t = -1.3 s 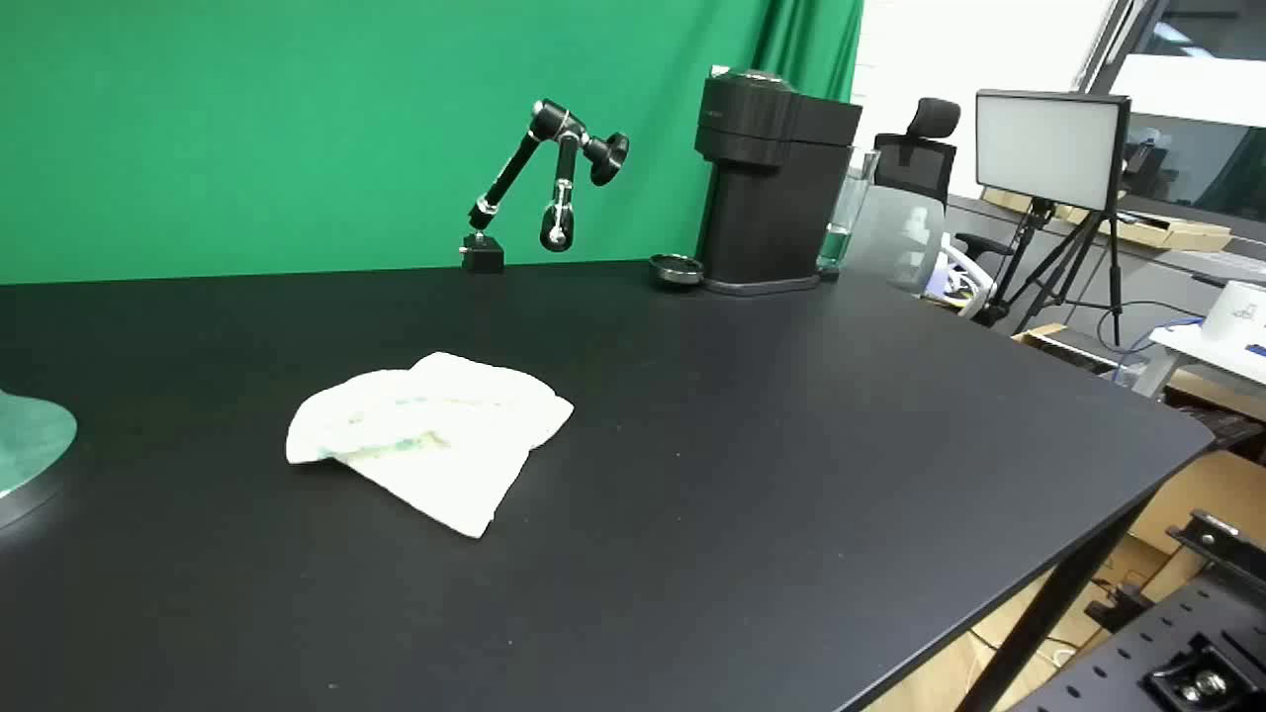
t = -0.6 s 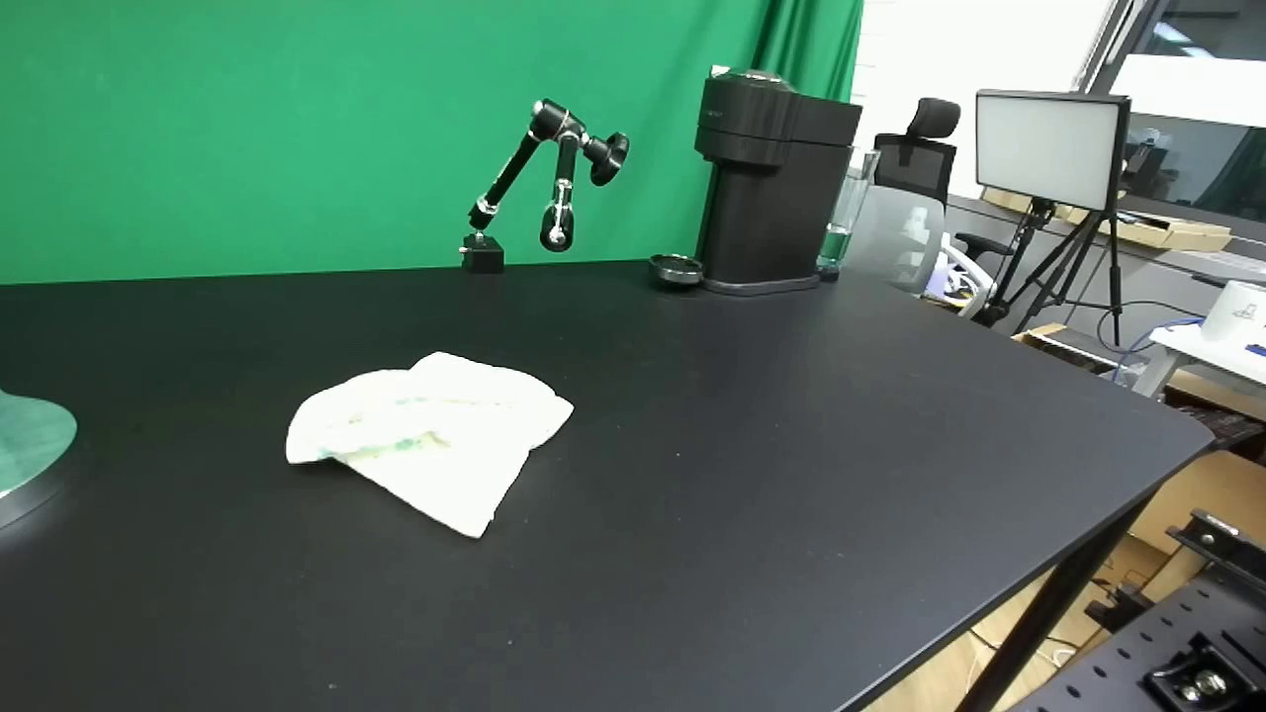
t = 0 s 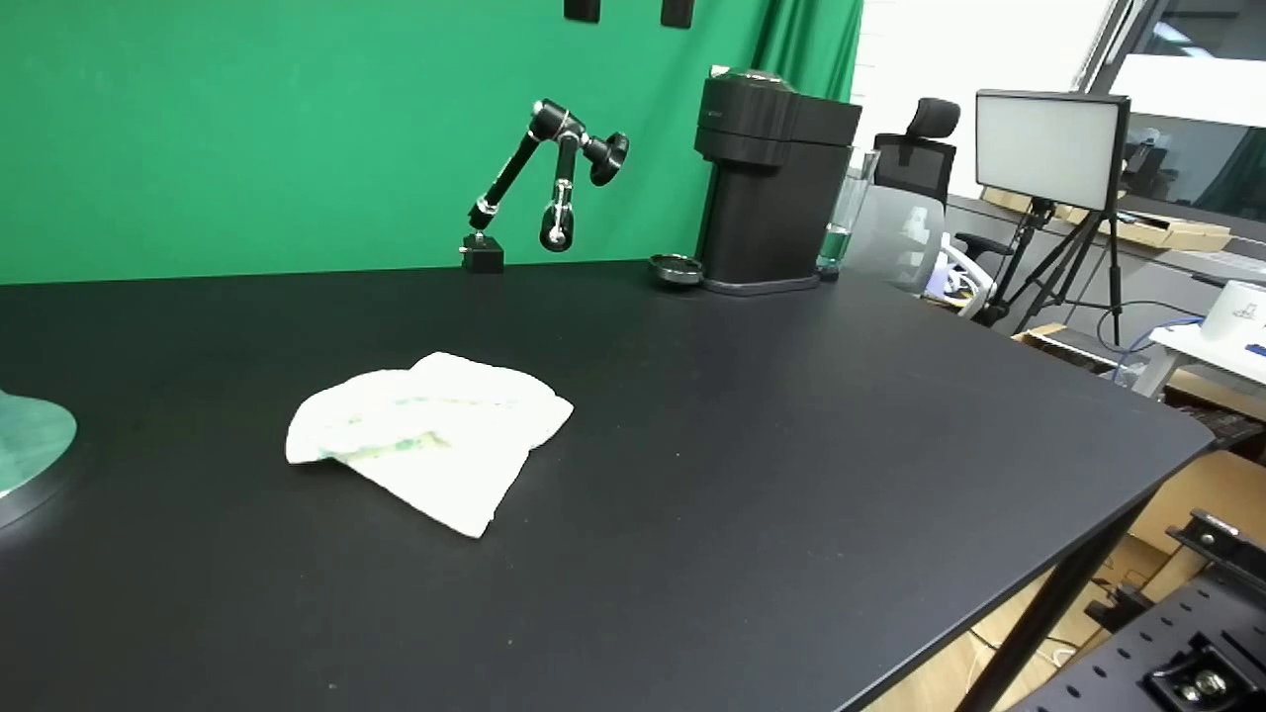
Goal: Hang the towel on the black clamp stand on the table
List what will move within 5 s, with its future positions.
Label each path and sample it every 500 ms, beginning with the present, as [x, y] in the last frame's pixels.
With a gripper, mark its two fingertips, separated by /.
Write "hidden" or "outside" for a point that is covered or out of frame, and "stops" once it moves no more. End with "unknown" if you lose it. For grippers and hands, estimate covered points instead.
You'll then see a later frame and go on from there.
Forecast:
white towel with green pattern: [431, 431] [431, 431] [431, 431] [431, 431] [433, 435] [437, 429] [443, 372] [458, 294] [482, 228] [513, 195] [545, 164]
gripper: [670, 22]/[586, 16] [567, 186]/[509, 231] [489, 268]/[428, 328] [472, 337]/[411, 407] [480, 394]/[442, 442] [471, 405]/[464, 413] [466, 331]/[464, 332] [469, 233]/[467, 234] [489, 169]/[487, 170] [551, 135]/[549, 135] [593, 111]/[591, 111]

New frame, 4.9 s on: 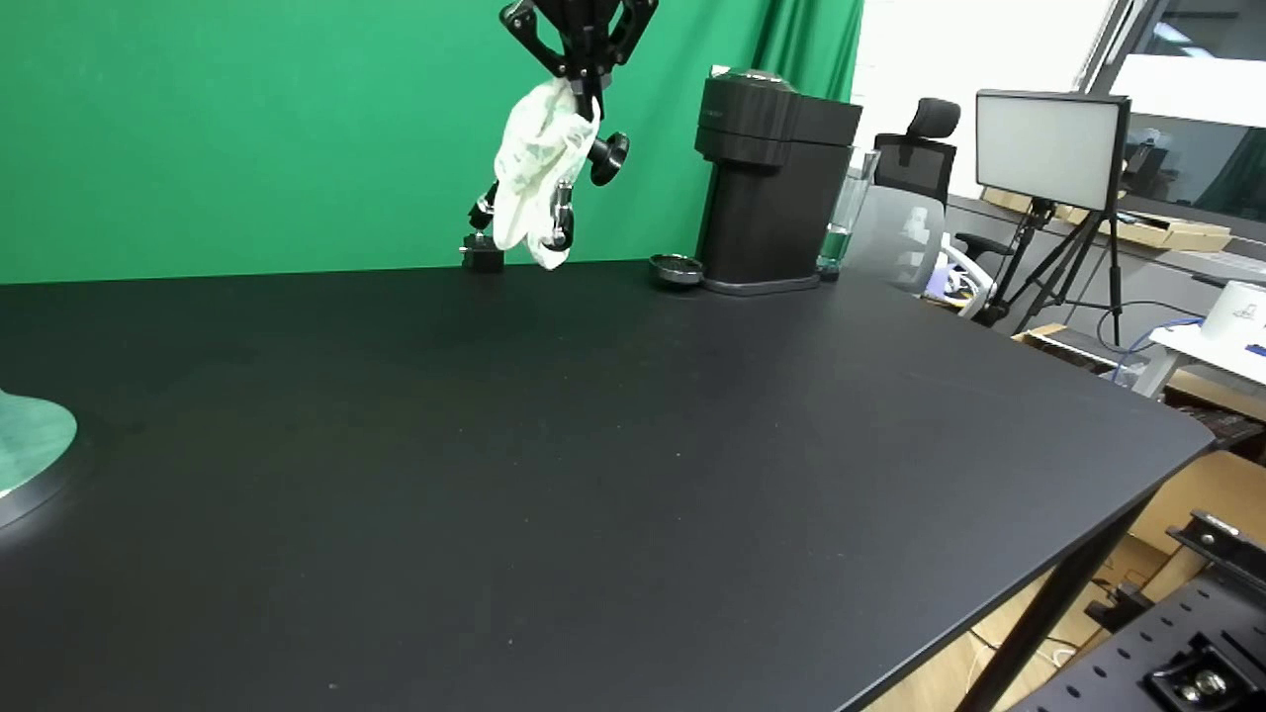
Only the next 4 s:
white towel with green pattern: [542, 170] [566, 124] [576, 134] [568, 173] [554, 204] [547, 231] [548, 264] [554, 293] [554, 293]
gripper: [590, 116]/[587, 116] [608, 50]/[606, 50] [621, 63]/[619, 63] [616, 114]/[614, 115] [609, 151]/[606, 152] [631, 152]/[584, 166] [638, 129]/[552, 153] [569, 132]/[473, 149] [494, 151]/[386, 165]

